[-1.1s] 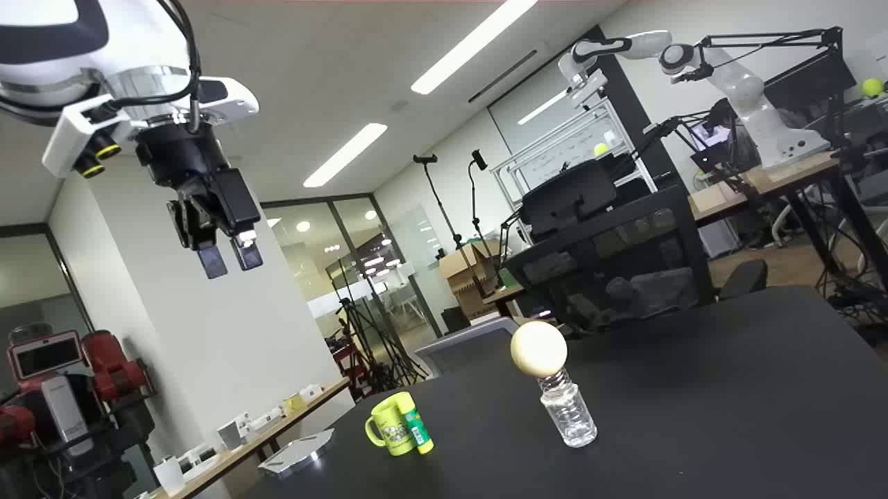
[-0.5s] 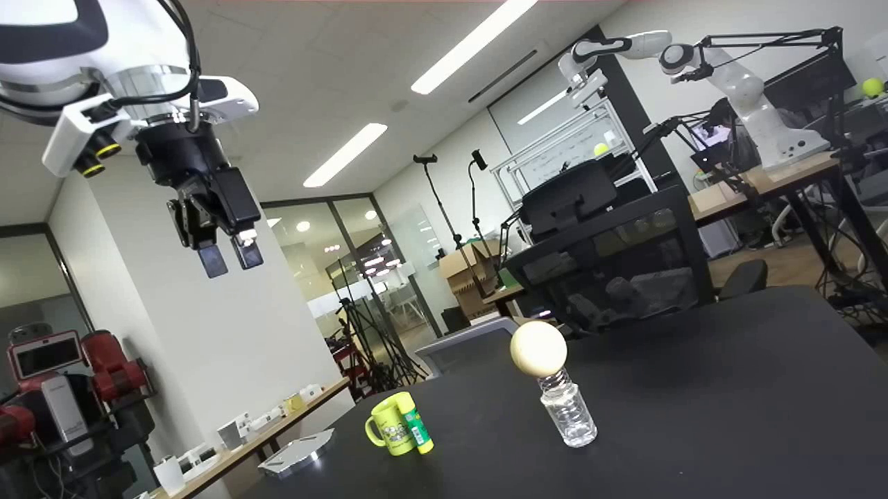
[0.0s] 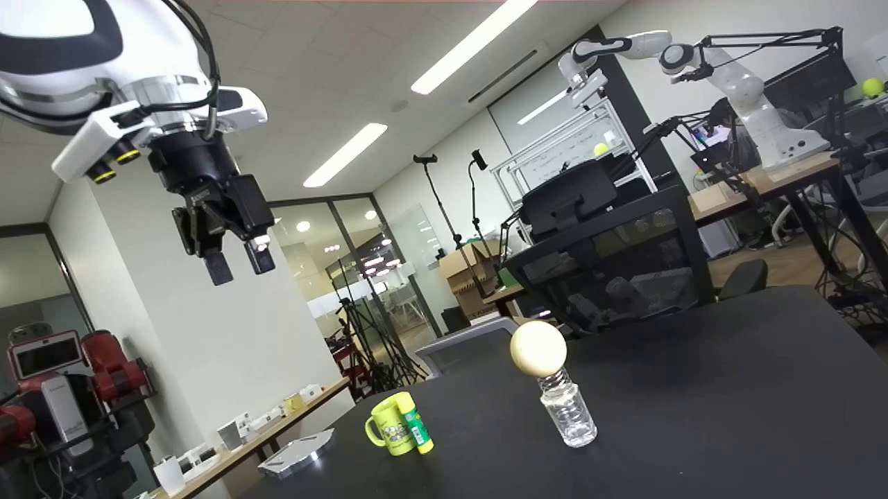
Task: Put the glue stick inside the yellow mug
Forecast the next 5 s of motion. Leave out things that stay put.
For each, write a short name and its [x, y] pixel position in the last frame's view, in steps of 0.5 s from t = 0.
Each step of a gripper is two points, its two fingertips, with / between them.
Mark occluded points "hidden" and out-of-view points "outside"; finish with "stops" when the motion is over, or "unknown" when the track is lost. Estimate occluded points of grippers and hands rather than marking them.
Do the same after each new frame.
gripper: [265, 270]/[227, 281] [306, 288]/[248, 307] [334, 286]/[267, 313] [337, 286]/[270, 312] [349, 284]/[284, 312] [408, 283]/[361, 311] [419, 316]/[379, 339] [408, 339]/[373, 359] [405, 345]/[372, 366] [410, 352]/[379, 374] [417, 365]/[387, 388]

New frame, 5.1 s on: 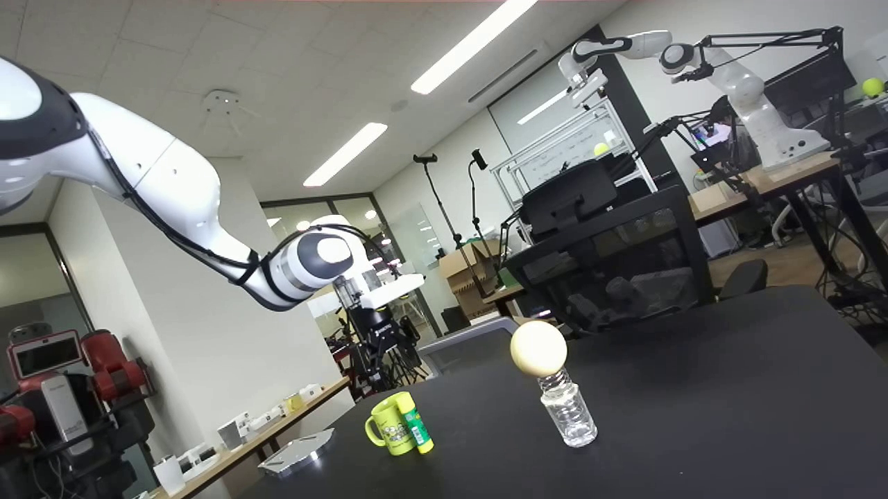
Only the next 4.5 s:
green and yellow glue stick: [415, 423] [415, 423] [416, 422] [417, 420] [420, 398] [405, 362] [387, 358] [374, 373] [379, 393] [386, 409]
gripper: [417, 367]/[388, 390] [418, 374]/[391, 397] [424, 381]/[398, 403] [424, 399]/[404, 416] [420, 391]/[411, 398] [404, 342]/[395, 348] [381, 340]/[372, 346] [371, 360]/[361, 366] [378, 379]/[369, 385] [383, 390]/[370, 400]

